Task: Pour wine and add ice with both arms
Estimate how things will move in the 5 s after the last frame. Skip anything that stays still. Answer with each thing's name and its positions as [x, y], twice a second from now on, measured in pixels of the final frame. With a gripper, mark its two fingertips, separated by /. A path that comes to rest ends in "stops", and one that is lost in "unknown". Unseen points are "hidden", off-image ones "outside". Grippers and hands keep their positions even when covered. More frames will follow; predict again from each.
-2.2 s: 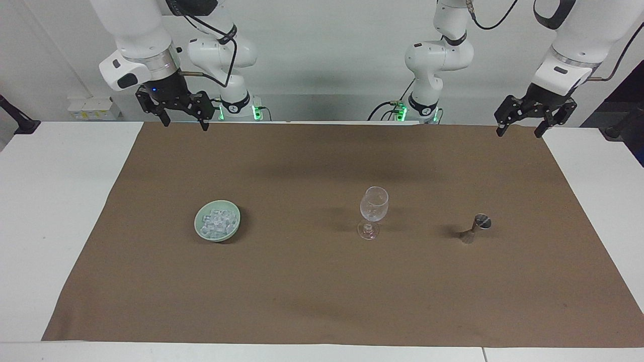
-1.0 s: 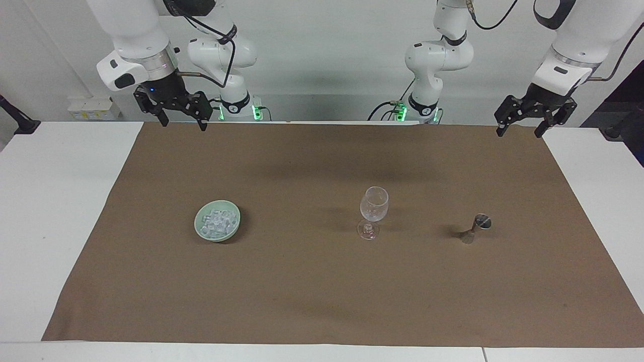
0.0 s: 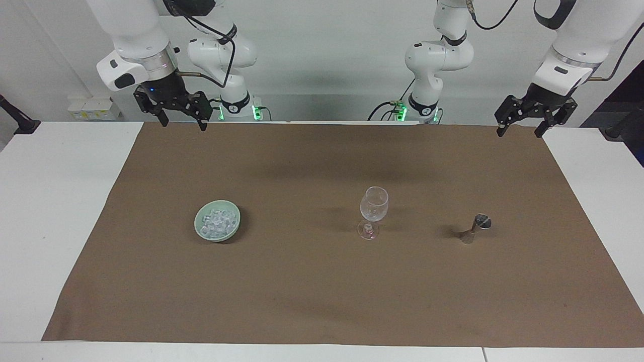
robot's left gripper: [501, 134]/[536, 135] [504, 133]/[539, 134] [508, 128]/[543, 128] [517, 120]/[552, 119] [520, 119]/[556, 118] [520, 129]/[555, 128] [519, 129]/[554, 128] [518, 130]/[553, 129] [520, 131]/[555, 130] [514, 135]/[549, 134] [504, 143]/[539, 143]

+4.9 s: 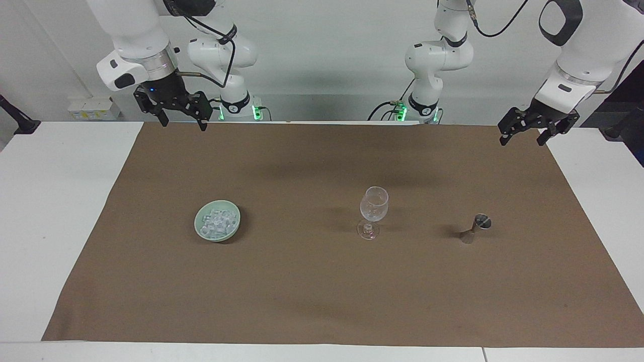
robot's left gripper: [504, 143]/[538, 143] [505, 145]/[541, 148] [526, 163]/[562, 176] [534, 187]/[561, 211] [506, 197]/[522, 225] [489, 208]/[502, 235] [477, 214]/[489, 240] [473, 218]/[483, 241] [469, 220]/[478, 240] [468, 223]/[475, 237] [469, 227]/[471, 233]

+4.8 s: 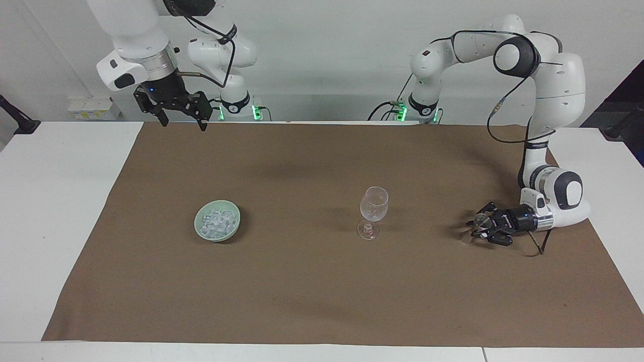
metal jigger: [475, 227] [474, 225] [468, 217] [452, 205] [439, 197] [421, 195] [420, 191] [417, 190] [413, 189] [404, 188] [402, 187]
robot's left gripper: [468, 225]/[473, 235] [467, 225]/[470, 231] [467, 216]/[470, 222] [445, 205]/[446, 212] [432, 197]/[434, 204] [415, 195]/[416, 202] [418, 190]/[419, 197] [413, 190]/[414, 197] [411, 190]/[413, 197] [402, 189]/[403, 196] [402, 188]/[403, 194]

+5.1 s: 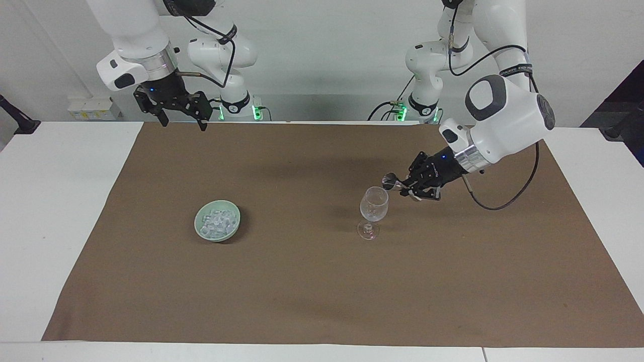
metal jigger: [401, 187] [402, 190] [398, 191] [399, 193] [401, 193] [404, 189] [408, 186] [411, 182] [414, 181] [420, 185] [445, 194]
robot's left gripper: [401, 188]/[403, 194] [402, 189]/[404, 196] [398, 191]/[400, 198] [399, 192]/[401, 199] [400, 192]/[402, 198] [407, 190]/[410, 195] [409, 186]/[411, 192] [410, 180]/[413, 186] [415, 180]/[418, 185] [418, 184]/[422, 190] [444, 195]/[448, 201]
robot's right gripper: [168, 124]/[203, 128] [168, 124]/[203, 128] [168, 124]/[203, 128] [168, 124]/[203, 128] [167, 124]/[203, 128] [166, 124]/[202, 128] [170, 127]/[205, 130] [172, 136]/[207, 140] [179, 156]/[212, 159] [186, 176]/[218, 179] [192, 197]/[223, 199]

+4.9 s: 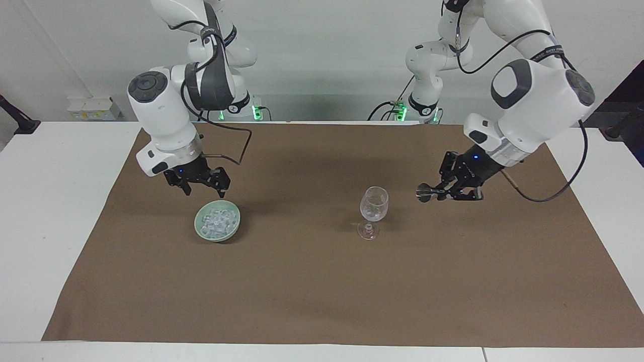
metal jigger: [438, 192] [482, 202] [511, 212] [518, 213] [514, 216] [508, 217] [501, 218] stops
clear ice cube: [213, 219] [213, 219] [213, 219] [213, 219] [213, 219] [210, 211] [205, 185] [223, 169] [276, 163] [329, 168] [361, 178]
robot's left gripper: [437, 192]/[441, 199] [475, 203]/[477, 210] [502, 213]/[505, 220] [512, 213]/[516, 219] [508, 216]/[512, 222] [503, 218]/[507, 224] [493, 218]/[496, 224] [492, 218]/[495, 224] [491, 218]/[494, 224] [494, 210]/[505, 229] [517, 196]/[531, 217]
robot's right gripper: [191, 193]/[222, 196] [203, 203]/[228, 204] [203, 218]/[226, 219] [205, 221]/[225, 222] [210, 222]/[222, 222] [206, 217]/[217, 218] [199, 183]/[210, 185] [216, 170]/[228, 170] [272, 163]/[284, 164] [324, 170]/[336, 170] [356, 180]/[368, 179]

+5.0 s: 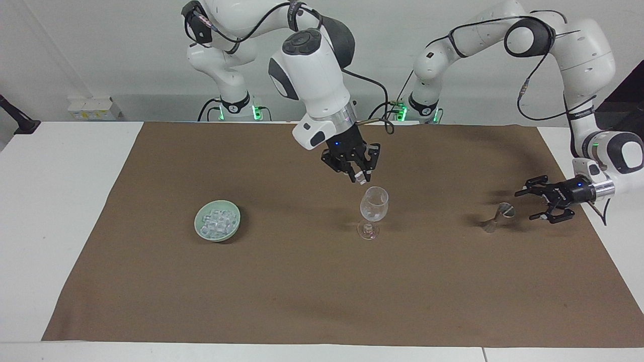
clear ice cube: [360, 178] [370, 188] [374, 195] [375, 195] [375, 195] [374, 209] stops
robot's left gripper: [516, 196]/[530, 217] [520, 177]/[532, 202] [534, 149]/[551, 175] [531, 139]/[560, 162] [528, 137]/[564, 150] [510, 129]/[545, 133] [503, 139]/[537, 140] [504, 140]/[539, 140] [510, 143]/[545, 142] stops
robot's right gripper: [355, 180]/[367, 179] [368, 193]/[380, 192] [369, 197]/[381, 196] [370, 198]/[382, 197] [370, 197]/[382, 196] [369, 197]/[383, 196] [364, 197]/[380, 196] [308, 178]/[342, 178] [238, 143]/[273, 148] [189, 129]/[225, 135] [176, 131]/[212, 134]

